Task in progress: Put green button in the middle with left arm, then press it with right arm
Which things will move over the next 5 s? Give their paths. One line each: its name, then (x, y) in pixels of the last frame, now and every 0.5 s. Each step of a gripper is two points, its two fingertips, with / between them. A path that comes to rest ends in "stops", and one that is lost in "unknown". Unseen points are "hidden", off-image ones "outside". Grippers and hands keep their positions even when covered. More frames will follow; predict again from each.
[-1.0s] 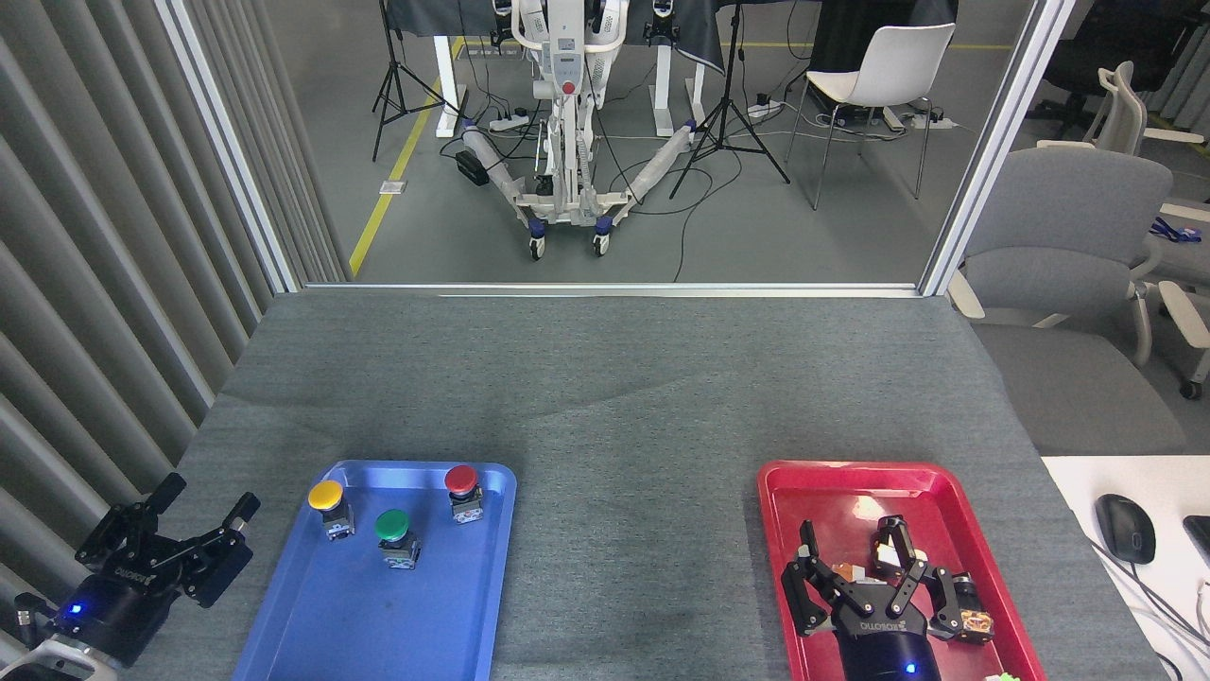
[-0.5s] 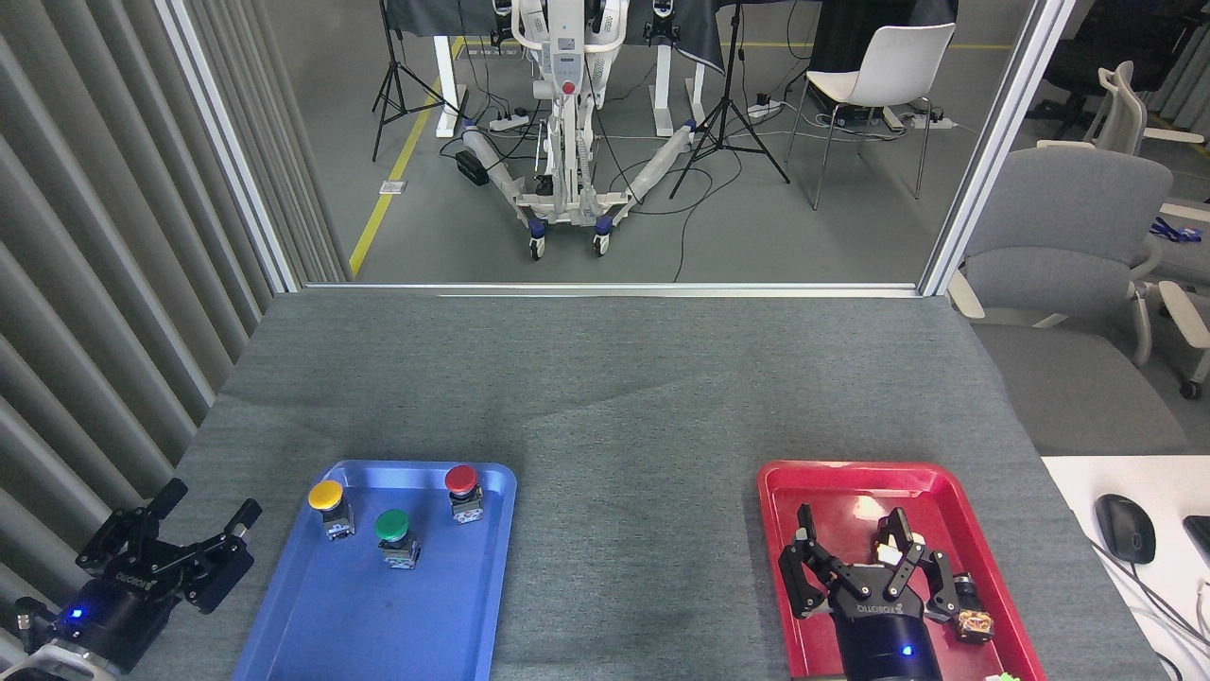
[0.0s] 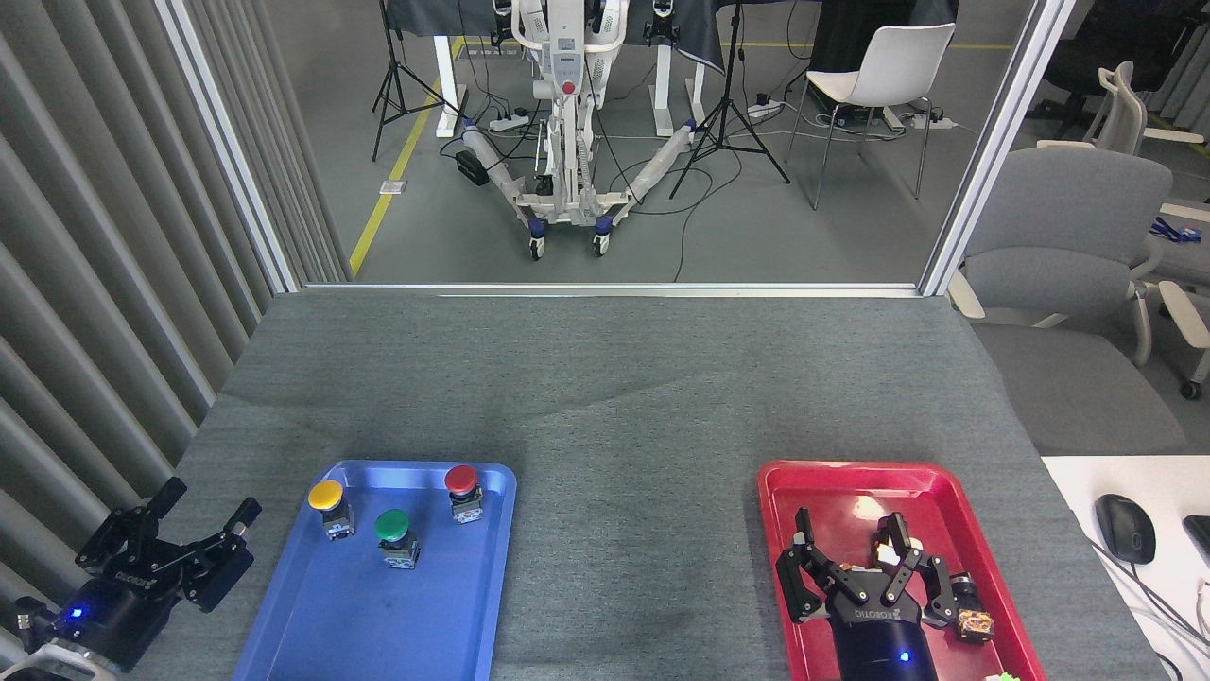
green push button: (397, 537) (397, 537) (397, 537) (397, 537) (397, 537) (397, 537) (397, 537) (397, 537) (390, 535) (421, 502) (602, 518)
robot's left gripper: (180, 474)/(249, 492) (179, 474)/(248, 491) (181, 479)/(249, 496) (207, 500)/(272, 521) (316, 530)/(380, 554) (339, 524)/(406, 539) (353, 526)/(419, 539) (364, 525)/(425, 534) (391, 523)/(403, 525) (415, 479)/(415, 479) (616, 505)/(616, 505)
robot's right gripper: (889, 517)/(804, 514) (877, 521)/(793, 520) (868, 533)/(783, 531) (860, 533)/(777, 530) (869, 556)/(789, 545) (874, 553)/(797, 536) (874, 541)/(793, 533) (874, 543)/(788, 541) (873, 548)/(788, 548) (880, 550)/(795, 550) (882, 552)/(798, 555)

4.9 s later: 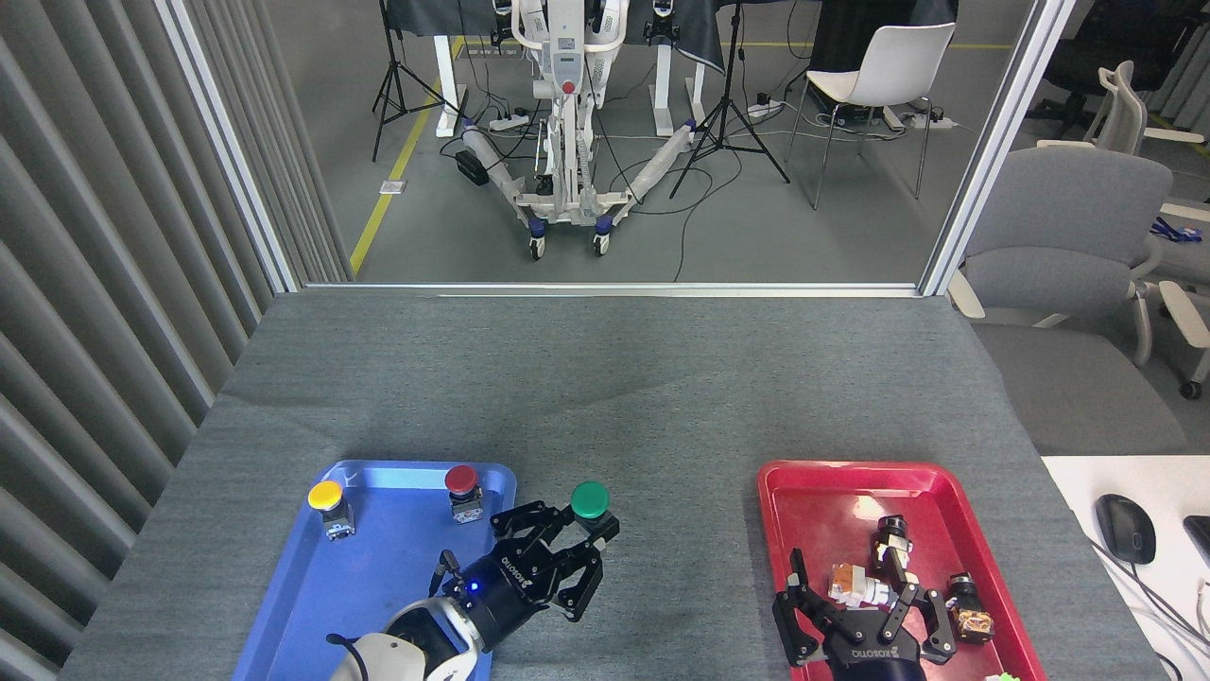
green push button: (590, 515) (655, 532) (662, 556) (664, 583) (664, 583) (664, 583) hidden hidden (664, 583) stops
robot's left gripper: (598, 500)/(598, 500) (666, 523)/(666, 523) (667, 543)/(675, 549) (642, 543)/(697, 588) (531, 497)/(592, 548) (314, 501)/(388, 523) (318, 498)/(389, 521) (316, 479)/(387, 504) (316, 465)/(385, 488) (307, 449)/(375, 470) (314, 456)/(381, 478)
robot's right gripper: (884, 552)/(799, 553) (878, 553)/(794, 556) (878, 552)/(793, 554) (875, 543)/(792, 546) (812, 528)/(768, 530) (683, 513)/(672, 515) (664, 543)/(655, 546) (662, 561)/(652, 564) (678, 526)/(646, 535) (794, 525)/(716, 532) (877, 536)/(794, 537)

